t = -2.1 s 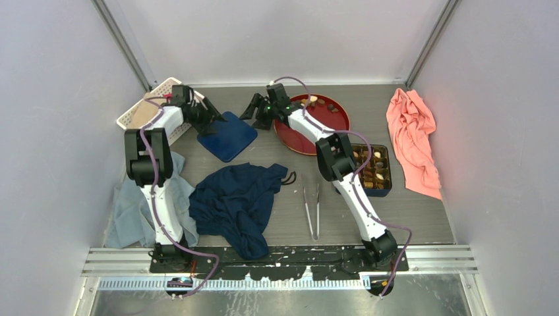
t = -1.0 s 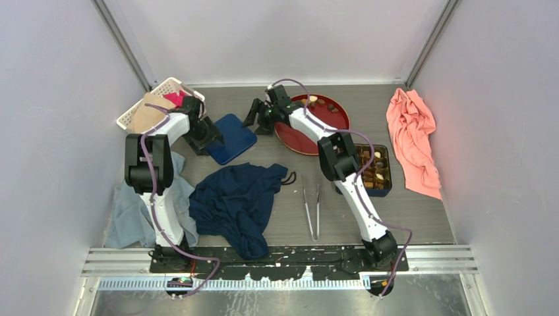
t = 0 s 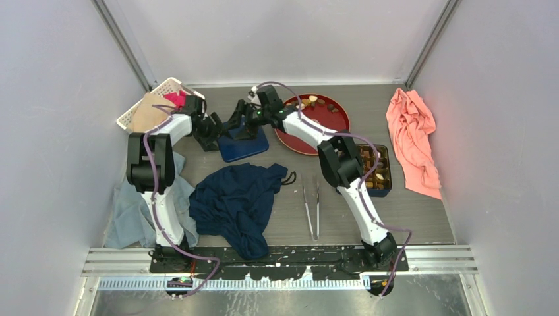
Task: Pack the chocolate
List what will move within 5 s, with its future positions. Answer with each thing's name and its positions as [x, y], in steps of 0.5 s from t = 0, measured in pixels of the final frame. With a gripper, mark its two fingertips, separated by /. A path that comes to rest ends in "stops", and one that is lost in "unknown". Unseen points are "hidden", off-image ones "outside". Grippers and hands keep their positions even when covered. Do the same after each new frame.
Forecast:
blue square lid: [241, 141] [241, 140] [241, 138] [241, 137] [242, 135] [235, 133] [230, 132] [231, 132] [233, 133] [238, 140] [247, 151]
robot's left gripper: [219, 148]/[231, 138] [213, 147]/[225, 136] [212, 148]/[224, 137] [212, 147]/[225, 136] [220, 144]/[231, 133] [226, 135]/[234, 122] [226, 135]/[236, 122] [198, 136]/[211, 126] [203, 140]/[216, 131] [213, 142]/[225, 131] [216, 141]/[227, 130]
robot's right gripper: [224, 129]/[234, 137] [254, 114]/[268, 120] [254, 134]/[269, 137] [254, 138]/[270, 139] [250, 139]/[266, 141] [248, 138]/[263, 141] [242, 147]/[255, 151] [253, 113]/[268, 117] [246, 112]/[261, 116] [241, 114]/[254, 119] [243, 120]/[256, 126]

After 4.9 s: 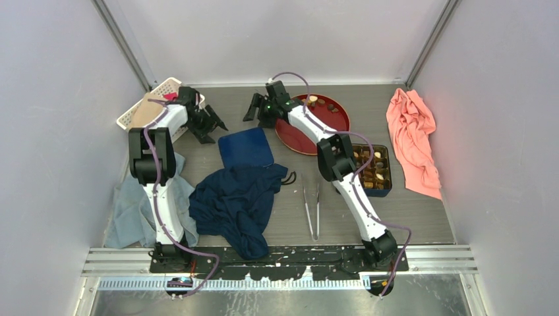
robot's left gripper: [216, 141]/[227, 130] [215, 147]/[226, 136] [218, 158]/[231, 148] [224, 158]/[236, 147] [225, 155]/[236, 144] [228, 152]/[239, 141] [221, 138]/[233, 127] [226, 126]/[236, 116] [224, 137]/[233, 127] [211, 153]/[223, 144] [211, 152]/[223, 144]
robot's right gripper: [244, 121]/[257, 126] [261, 139]/[278, 142] [261, 151]/[279, 153] [254, 153]/[271, 154] [250, 133]/[264, 140] [242, 135]/[256, 141] [270, 147]/[287, 151] [267, 154]/[283, 157] [250, 140]/[265, 144] [260, 146]/[277, 150] [261, 168]/[277, 169]

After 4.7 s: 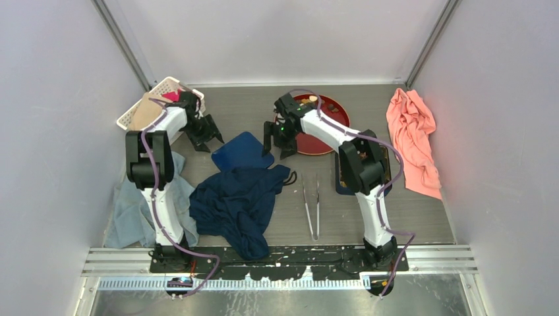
blue square lid: [243, 157] [243, 157] [242, 157] [232, 153] [227, 151] [230, 150] [232, 148] [226, 149] [226, 149] [229, 149] [232, 147]
robot's left gripper: [210, 151]/[223, 143] [211, 152]/[223, 144] [211, 152]/[223, 143] [212, 148]/[224, 140] [204, 150]/[216, 141] [202, 153]/[215, 144] [214, 148]/[223, 137] [213, 145]/[224, 134] [195, 157]/[209, 149] [201, 157]/[214, 149] [212, 153]/[222, 142]
robot's right gripper: [263, 156]/[279, 158] [260, 164]/[276, 165] [260, 162]/[276, 164] [248, 161]/[264, 162] [241, 139]/[256, 143] [237, 149]/[253, 153] [240, 144]/[255, 149] [234, 145]/[249, 151] [237, 144]/[252, 150] [244, 146]/[261, 149] [242, 147]/[258, 150]

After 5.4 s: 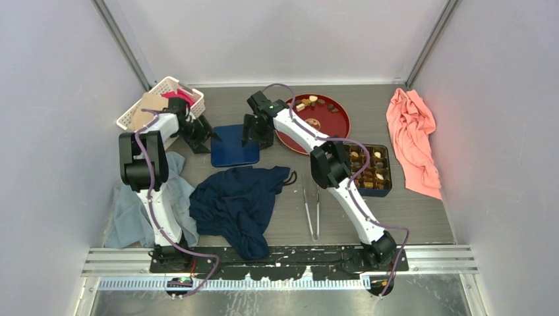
blue square lid: [235, 145] [234, 142] [230, 135] [235, 132] [243, 131] [256, 145] [265, 154] [268, 158] [266, 157] [260, 139] [271, 113]
robot's left gripper: [212, 151]/[222, 141] [212, 151]/[222, 141] [213, 150]/[223, 140] [214, 148]/[223, 137] [219, 137]/[227, 127] [247, 146]/[254, 136] [244, 148]/[251, 138] [237, 142]/[245, 132] [234, 138]/[242, 128] [230, 126]/[238, 116] [228, 103]/[237, 93]
robot's right gripper: [242, 147]/[258, 150] [241, 143]/[257, 146] [232, 123]/[247, 127] [230, 119]/[245, 125] [228, 113]/[243, 119] [211, 130]/[225, 135] [226, 129]/[241, 134] [292, 147]/[306, 154] [285, 153]/[293, 158] [280, 136]/[281, 137] [291, 103]/[293, 104]

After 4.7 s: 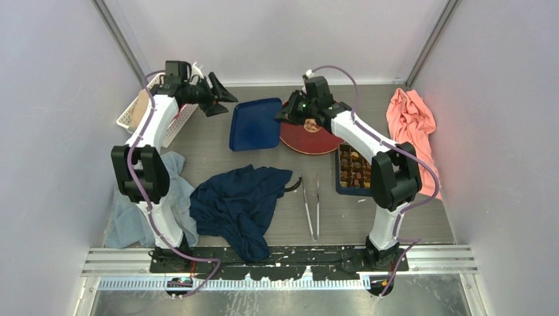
blue square lid: [256, 124] [284, 103] [281, 104] [284, 100] [304, 102] [361, 133] [395, 156] [386, 158] [380, 159] [374, 161] [370, 162]
robot's left gripper: [228, 110]/[237, 100] [234, 106]/[242, 94] [267, 103]/[270, 97] [274, 97]/[274, 95] [277, 97]/[278, 90] [265, 110]/[271, 98] [269, 124]/[278, 115] [266, 127]/[276, 120] [258, 131]/[269, 125] [247, 133]/[258, 127] [245, 133]/[257, 127]
robot's right gripper: [276, 117]/[277, 118] [307, 99]/[309, 100] [306, 103]/[307, 104] [304, 95]/[306, 102] [305, 95]/[306, 97] [378, 120]/[381, 122] [407, 136]/[411, 137] [387, 133]/[390, 133] [385, 137]/[388, 136] [372, 147]/[375, 145] [365, 149]/[367, 147]

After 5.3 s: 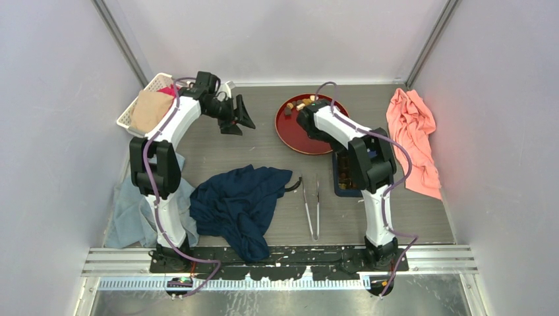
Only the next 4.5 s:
blue square lid: [367, 164] [360, 167] [356, 168] [353, 168] [354, 168] [354, 168] [351, 169] [347, 169] stops
blue box of chocolates: [361, 171] [357, 172] [353, 173] [348, 173] stops
robot's left gripper: [243, 133]/[254, 127] [243, 133]/[254, 127] [243, 133]/[254, 127] [258, 139]/[270, 133] [303, 152]/[315, 150] [311, 164]/[322, 164] [311, 163]/[318, 163] [308, 161]/[314, 161] [307, 145]/[314, 144] [326, 149]/[331, 148]
robot's right gripper: [359, 151]/[361, 150] [347, 160]/[353, 157] [332, 166]/[344, 161] [318, 151]/[337, 148] [382, 164]/[386, 167] [386, 164]/[389, 167] [377, 165]/[380, 168] [373, 164]/[376, 168] [376, 158]/[385, 167] [367, 136]/[368, 137]

